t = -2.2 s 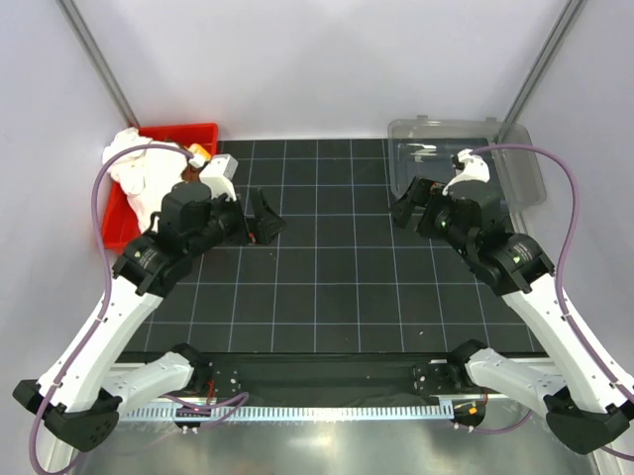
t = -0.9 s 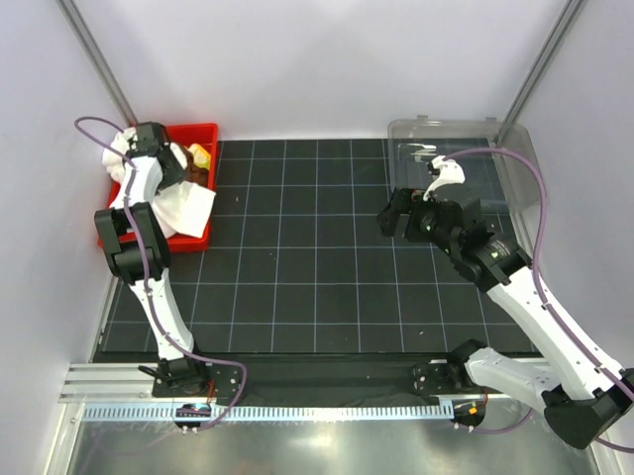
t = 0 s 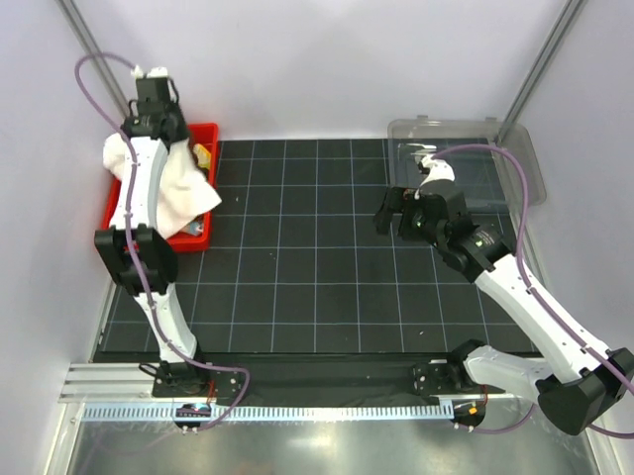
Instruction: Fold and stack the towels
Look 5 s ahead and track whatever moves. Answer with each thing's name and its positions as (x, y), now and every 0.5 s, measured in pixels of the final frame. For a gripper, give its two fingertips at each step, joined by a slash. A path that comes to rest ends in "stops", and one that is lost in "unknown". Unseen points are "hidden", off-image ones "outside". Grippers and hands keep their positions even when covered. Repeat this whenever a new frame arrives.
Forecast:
white towel: (161, 181) (282, 139) (347, 245) (347, 245) (347, 245) (347, 245) (348, 243) (348, 238) (350, 232) stops
robot's left gripper: (182, 133)/(182, 133) (269, 90)/(269, 90) (276, 269)/(290, 265) (281, 306)/(299, 307) (280, 333)/(299, 329) (294, 330)/(311, 323) (318, 328)/(320, 327) (274, 252)/(275, 252) (301, 259)/(320, 265) (279, 248)/(301, 252) (285, 280)/(305, 282)
robot's right gripper: (376, 218)/(412, 221) (385, 206)/(421, 212) (385, 256)/(416, 261) (388, 305)/(410, 315) (387, 303)/(404, 315) (399, 299)/(399, 300) (397, 289)/(398, 289) (388, 242)/(389, 243) (369, 198)/(370, 198) (374, 208)/(375, 208) (393, 230)/(393, 230)

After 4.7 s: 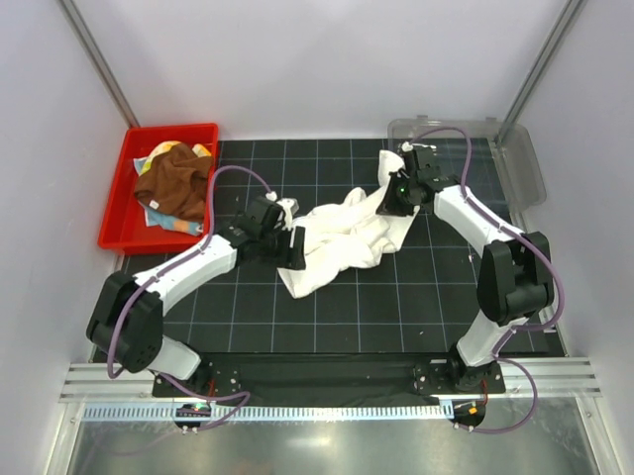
white towel: (350, 232) (353, 232) (354, 233) (354, 233) (352, 228) (345, 202) (330, 172) (336, 153) (322, 173) (308, 193) (298, 212)
robot's left gripper: (284, 262)/(304, 265) (289, 277)/(309, 279) (292, 274)/(310, 274) (300, 269)/(313, 269) (304, 263)/(310, 263) (301, 226)/(301, 226) (239, 123)/(239, 123) (175, 111)/(175, 111) (160, 81)/(160, 81) (235, 49)/(235, 49) (244, 69)/(244, 69)
robot's right gripper: (379, 212)/(380, 213) (396, 234)/(397, 234) (396, 234)/(397, 234) (397, 233)/(398, 233) (398, 232)/(399, 232) (403, 217)/(403, 217) (412, 148)/(413, 148) (530, 133)/(531, 132) (543, 96)/(544, 95) (383, 52)/(384, 51) (377, 74)/(377, 73)

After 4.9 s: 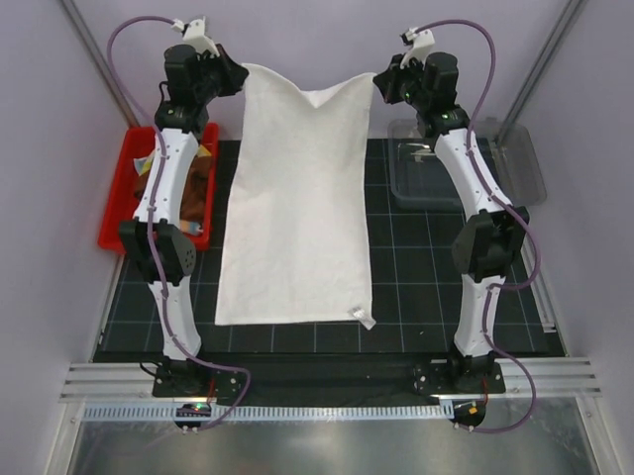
white towel: (298, 208) (297, 223) (296, 237) (295, 248) (295, 256) (294, 258) (294, 258) (295, 258) (295, 258) (298, 258) (304, 256)
robot's left gripper: (246, 70)/(246, 70) (251, 109)/(251, 109) (244, 158)/(244, 158) (238, 198)/(239, 198) (231, 220)/(232, 220) (218, 230)/(229, 229) (229, 242)/(236, 239) (235, 258)/(243, 255) (228, 264)/(236, 259) (231, 266)/(242, 260) (238, 280)/(248, 274)
robot's right gripper: (375, 79)/(376, 79) (373, 109)/(374, 109) (370, 164)/(371, 164) (370, 218)/(370, 217) (373, 240)/(373, 240) (370, 274)/(377, 273) (364, 270)/(375, 273) (383, 257)/(385, 257) (375, 257)/(378, 257) (364, 298)/(366, 298) (380, 283)/(385, 284)

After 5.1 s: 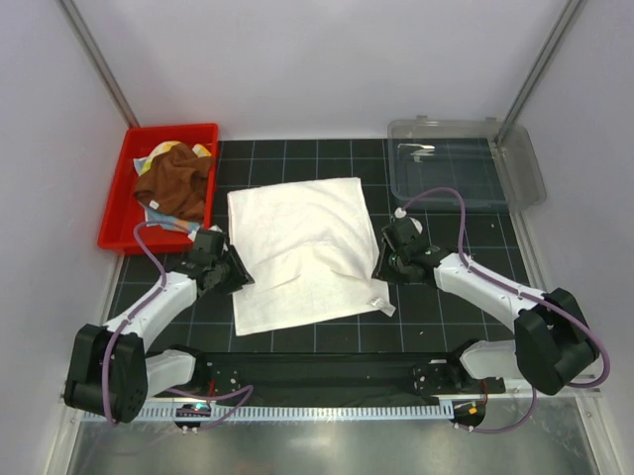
robot's left gripper: (242, 285)/(252, 279) (244, 291)/(252, 286) (245, 281)/(245, 281) (247, 266)/(247, 266) (246, 267)/(246, 267) (248, 251)/(248, 250) (249, 248)/(249, 248) (249, 247)/(249, 247) (249, 244)/(249, 244) (246, 240)/(246, 240) (231, 268)/(231, 267)
robot's right gripper: (374, 276)/(382, 278) (362, 280)/(375, 280) (357, 278)/(376, 283) (356, 270)/(374, 285) (362, 275)/(376, 284) (360, 277)/(376, 271) (361, 284)/(371, 274) (360, 284)/(369, 275) (363, 283)/(369, 276) (373, 260)/(373, 259) (385, 267)/(386, 266)

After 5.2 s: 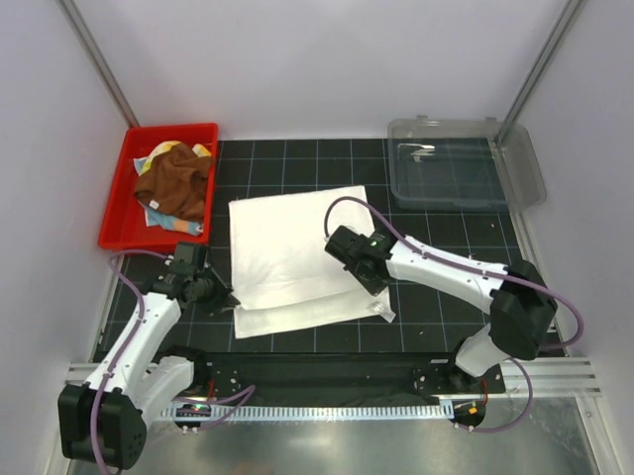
robot's left gripper: (236, 302)/(236, 302) (237, 301)/(237, 301) (232, 275)/(232, 275) (235, 315)/(235, 315) (234, 320)/(236, 318) (235, 307)/(247, 293) (230, 321)/(242, 309) (231, 320)/(235, 316) (221, 289)/(233, 279) (236, 314)/(247, 304) (236, 314)/(247, 304)
robot's right gripper: (383, 285)/(384, 284) (385, 290)/(386, 289) (387, 273)/(388, 273) (392, 302)/(393, 302) (389, 318)/(397, 312) (370, 303)/(382, 296) (375, 307)/(389, 301) (378, 277)/(398, 276) (376, 289)/(393, 291) (377, 301)/(387, 303) (380, 300)/(381, 300)

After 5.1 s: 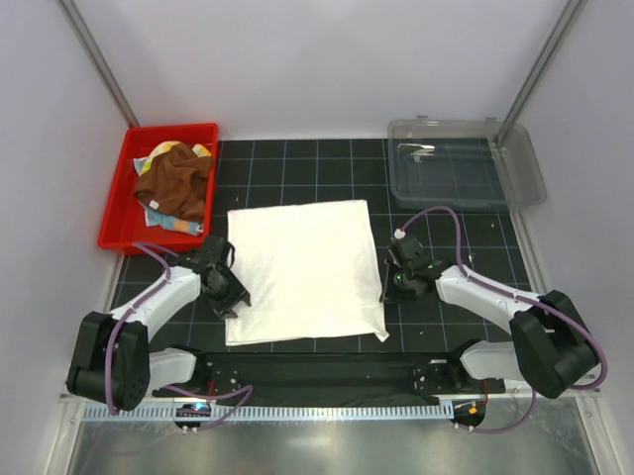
white towel: (303, 273) (303, 271) (303, 271) (302, 272) (302, 272) (302, 271) (303, 268) (304, 264) (304, 262) stops
robot's left gripper: (236, 314)/(247, 304) (235, 314)/(247, 304) (232, 310)/(246, 299) (231, 210)/(252, 204) (238, 179)/(253, 183) (236, 201)/(249, 207) (227, 201)/(240, 208) (225, 205)/(238, 212) (231, 211)/(236, 214) (231, 208)/(238, 212) (236, 207)/(237, 207)
robot's right gripper: (383, 299)/(383, 299) (386, 295)/(387, 295) (386, 289)/(397, 289) (351, 206)/(366, 202) (350, 205)/(364, 193) (356, 204)/(364, 196) (356, 203)/(357, 202) (353, 200)/(359, 194) (352, 195)/(362, 186) (351, 192)/(361, 183) (348, 188)/(357, 180)

